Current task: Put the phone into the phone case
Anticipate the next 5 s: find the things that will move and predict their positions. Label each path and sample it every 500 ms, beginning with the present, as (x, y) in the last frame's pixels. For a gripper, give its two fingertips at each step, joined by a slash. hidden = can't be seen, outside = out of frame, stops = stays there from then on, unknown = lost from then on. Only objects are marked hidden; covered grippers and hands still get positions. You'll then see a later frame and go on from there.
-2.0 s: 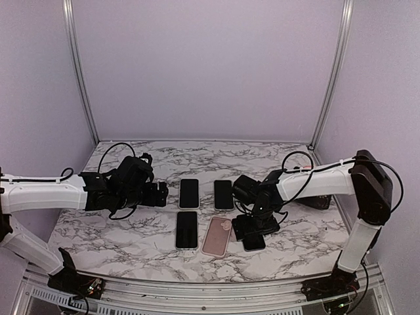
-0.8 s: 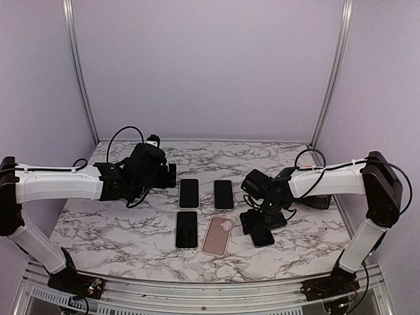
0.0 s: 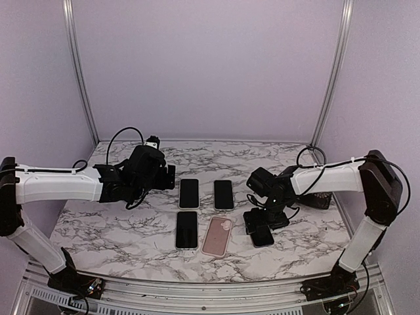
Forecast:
black phone with purple edge: (259, 230) (259, 230) (260, 230) (246, 208) (233, 185) (215, 170) (197, 166) (179, 161) (172, 167) (170, 167) (170, 170)
pink phone case: (217, 236) (217, 236) (217, 236) (217, 236) (217, 236) (217, 236) (217, 236) (217, 236) (218, 236) (221, 236) (230, 238)
robot's left gripper: (144, 168)/(172, 171) (145, 169)/(173, 172) (146, 169)/(174, 172) (147, 170)/(175, 172) (187, 171)/(208, 171) (204, 162)/(213, 162) (211, 160)/(211, 160) (179, 154)/(180, 154) (170, 159)/(171, 159) stops
robot's right gripper: (247, 232)/(272, 228) (248, 233)/(271, 229) (250, 233)/(269, 229) (250, 231)/(267, 227) (224, 189)/(244, 185) (206, 177)/(226, 170) (204, 177)/(225, 169) (223, 198)/(240, 196) (226, 230)/(238, 229) (233, 229)/(235, 229) (239, 226)/(239, 226)

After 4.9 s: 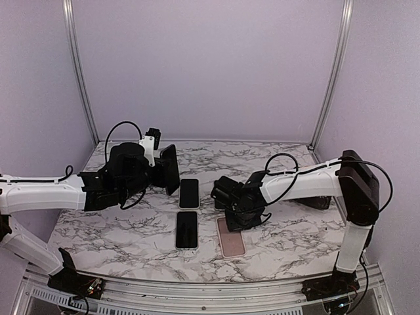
black phone with purple edge: (169, 170) (171, 171) (190, 185) (218, 203) (230, 206) (232, 208) (238, 209) (252, 210) (250, 220) (243, 208) (233, 202)
robot's left gripper: (168, 162)/(169, 162) (168, 161)/(169, 161) (189, 174)/(190, 175) (219, 191)/(220, 192) (231, 196)/(231, 197) (233, 200)/(234, 201) (210, 191)/(227, 205) (206, 228)/(213, 232) (208, 236)/(212, 239) (203, 228)/(208, 231) (205, 208)/(218, 225)
robot's right gripper: (239, 226)/(239, 226) (238, 227)/(242, 227) (226, 181)/(248, 175) (237, 191)/(233, 178) (241, 195)/(238, 189) (239, 201)/(239, 200) (239, 196)/(240, 195) (255, 203)/(255, 203) (252, 213)/(253, 213) (248, 204)/(249, 203) (239, 196)/(239, 195)

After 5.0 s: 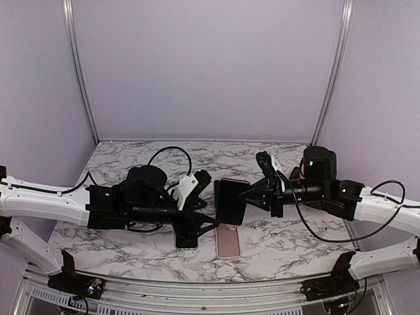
black phone with purple edge: (232, 201) (237, 192) (242, 182) (251, 182) (252, 182) (235, 185) (220, 195) (217, 203) (216, 203) (220, 175) (227, 136)
robot's left gripper: (206, 205)/(219, 224) (218, 198)/(225, 218) (222, 173)/(231, 199) (237, 185)/(240, 198) (240, 190)/(241, 199) (227, 193)/(229, 196) (205, 199)/(206, 201) (204, 208)/(205, 211) (206, 211)/(206, 213) (206, 205)/(208, 214) (205, 145)/(219, 172)
robot's right gripper: (239, 197)/(239, 196) (251, 181)/(251, 180) (256, 173)/(255, 171) (265, 183)/(265, 181) (260, 181)/(260, 179) (264, 186)/(262, 143) (240, 188)/(239, 158) (231, 203)/(229, 183) (232, 203)/(230, 194) (233, 200)/(232, 199) (247, 147)/(247, 145)

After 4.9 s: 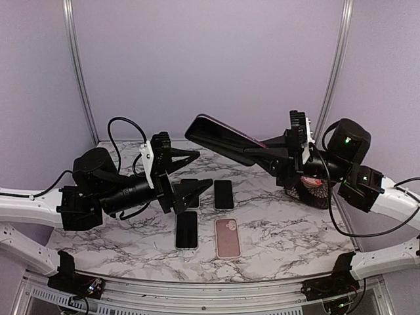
black phone with purple edge: (225, 140) (235, 124) (232, 128) (234, 155) (229, 198) (231, 206) (230, 217) (228, 227) (228, 233) stops
robot's left gripper: (199, 155)/(212, 182) (220, 131)/(224, 140) (233, 133)/(234, 136) (231, 155)/(231, 157) (227, 199)/(227, 201) (229, 206)/(230, 207) (203, 205)/(217, 224) (190, 203)/(208, 217) (191, 210)/(208, 224) (193, 211)/(209, 224) (194, 213)/(210, 225)
robot's right gripper: (244, 151)/(244, 149) (255, 141)/(255, 139) (251, 146)/(250, 144) (255, 163)/(253, 125) (241, 193)/(235, 170) (232, 203)/(232, 202) (232, 222)/(232, 220) (229, 225)/(229, 223) (228, 231)/(228, 230) stops

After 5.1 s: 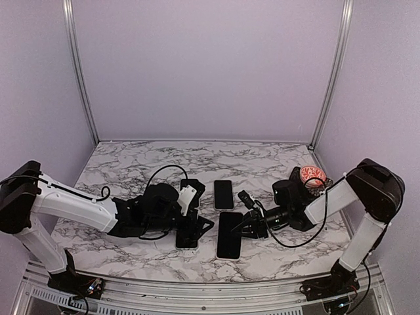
robot's left gripper: (197, 212)/(213, 224) (198, 214)/(214, 225) (200, 214)/(216, 225) (201, 217)/(218, 226) (202, 218)/(217, 226) (204, 239)/(211, 245) (207, 248)/(212, 253) (212, 252)/(217, 257) (201, 237)/(206, 243) (203, 224)/(208, 229) (205, 226)/(210, 231)
robot's right gripper: (232, 233)/(231, 230) (231, 234)/(231, 230) (232, 236)/(233, 229) (233, 232)/(236, 224) (238, 219)/(243, 213) (256, 238)/(256, 238) (238, 246)/(238, 246) (239, 246)/(240, 246) (248, 237)/(252, 236) (236, 226)/(237, 225) (234, 226)/(235, 226)

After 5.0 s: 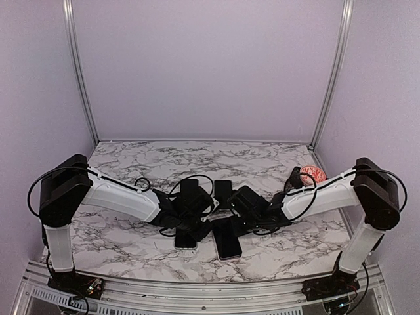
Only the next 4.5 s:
robot's left gripper: (205, 226)/(210, 231) (203, 224)/(210, 230) (203, 236)/(211, 245) (207, 250)/(212, 257) (210, 251)/(215, 257) (201, 235)/(210, 244) (180, 200)/(198, 211) (175, 200)/(193, 212) (174, 201)/(192, 213) (189, 209)/(206, 217)
robot's right gripper: (234, 226)/(235, 226) (236, 226)/(241, 225) (245, 243)/(252, 241) (240, 254)/(242, 254) (232, 259)/(233, 259) (227, 241)/(252, 234) (212, 240)/(239, 234) (215, 249)/(241, 241) (213, 251)/(235, 245) (216, 251)/(237, 243)

